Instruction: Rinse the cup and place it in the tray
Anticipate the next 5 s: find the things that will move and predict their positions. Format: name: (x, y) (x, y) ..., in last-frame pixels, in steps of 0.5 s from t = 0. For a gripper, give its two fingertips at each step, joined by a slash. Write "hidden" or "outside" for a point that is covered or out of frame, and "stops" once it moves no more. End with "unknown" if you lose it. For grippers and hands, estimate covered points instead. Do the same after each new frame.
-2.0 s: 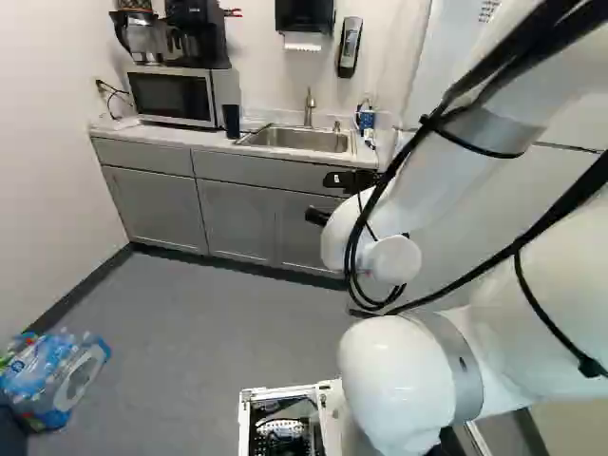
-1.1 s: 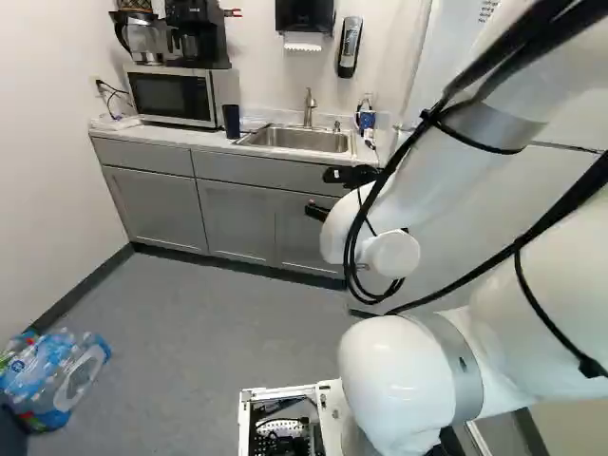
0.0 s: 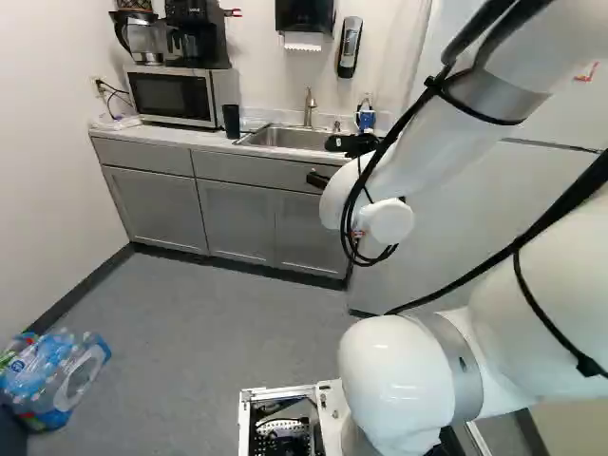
black robot gripper: (311, 174)/(374, 182) (311, 162)/(374, 170) (311, 149)/(375, 157) (310, 140)/(375, 147) (310, 130)/(376, 138) (310, 122)/(376, 129) (310, 112)/(377, 120) (310, 104)/(377, 111) (310, 95)/(378, 103) (311, 87)/(379, 95) (311, 79)/(380, 86)

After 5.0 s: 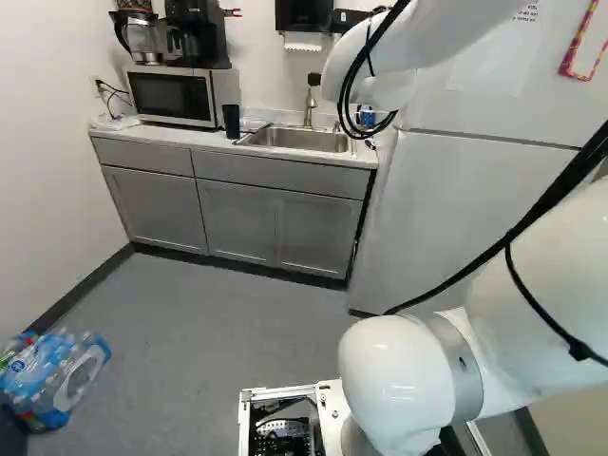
metal faucet handle: (309, 93) (309, 93) (309, 93) (309, 93) (309, 93) (310, 94) (310, 94) (310, 95) (320, 98) (335, 100) (342, 99)
black robot gripper: (311, 79)/(380, 86) (312, 70)/(381, 78) (312, 67)/(381, 74) (312, 64)/(382, 70) stops

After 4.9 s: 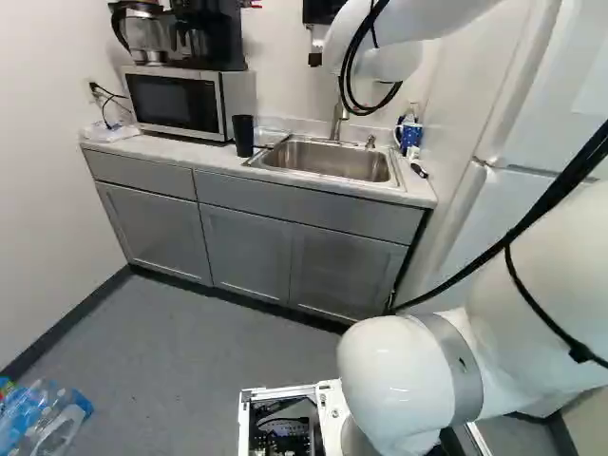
metal faucet handle: (340, 99) (348, 100) (353, 103) (359, 104) stops
black robot gripper: (313, 61)/(382, 67) (313, 61)/(382, 67) (313, 61)/(382, 67) (313, 61)/(382, 67) (313, 61)/(382, 67) (313, 61)/(382, 67) (316, 66)/(382, 72) (320, 75)/(381, 80) (324, 86)/(380, 90) (325, 93)/(378, 97) (325, 97)/(375, 100)

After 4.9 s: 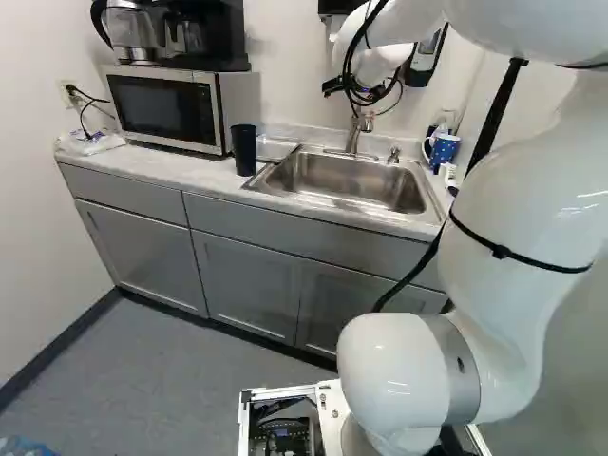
black robot gripper: (326, 96)/(376, 100) (324, 99)/(372, 102) (322, 101)/(368, 105) (320, 102)/(365, 105) (320, 100)/(363, 103) (320, 96)/(362, 100) (320, 94)/(363, 98) (322, 95)/(366, 98) (326, 96)/(372, 100) (332, 102)/(379, 106) (340, 111)/(387, 117)

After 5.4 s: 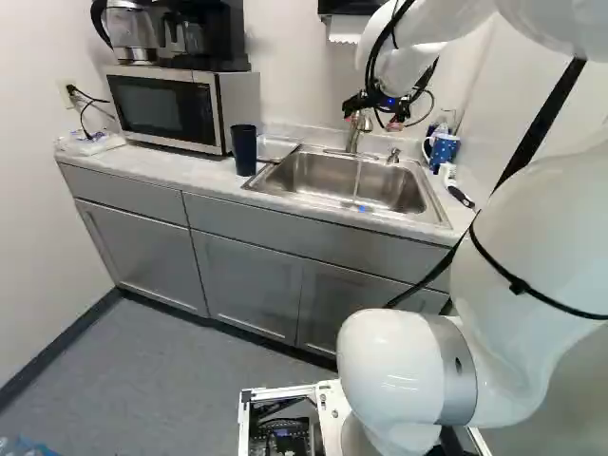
black robot gripper: (347, 119)/(393, 125) (346, 127)/(392, 135) (342, 134)/(388, 142) (331, 135)/(376, 141) (317, 136)/(361, 139) (302, 136)/(346, 139) (286, 136)/(330, 138) (270, 138)/(314, 138) (253, 138)/(298, 137) (239, 138)/(285, 136) (235, 137)/(282, 137)

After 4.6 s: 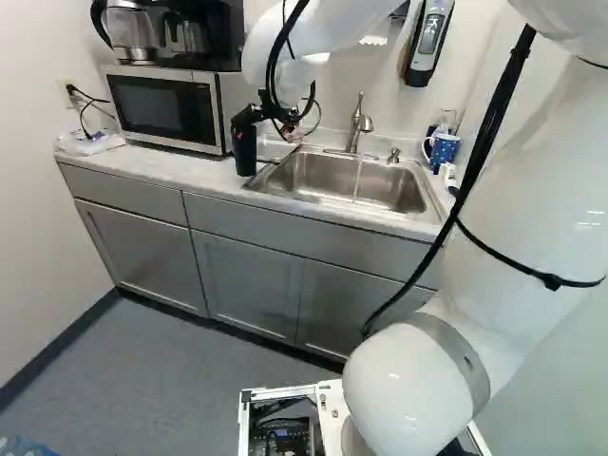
black robot gripper: (238, 138)/(285, 137) (234, 137)/(281, 137) (227, 138)/(276, 139) (222, 137)/(273, 140) (220, 138)/(271, 142) (218, 140)/(269, 143) (217, 142)/(268, 145) (217, 143)/(268, 147) (218, 145)/(269, 150) (220, 149)/(270, 154) (227, 151)/(263, 154)

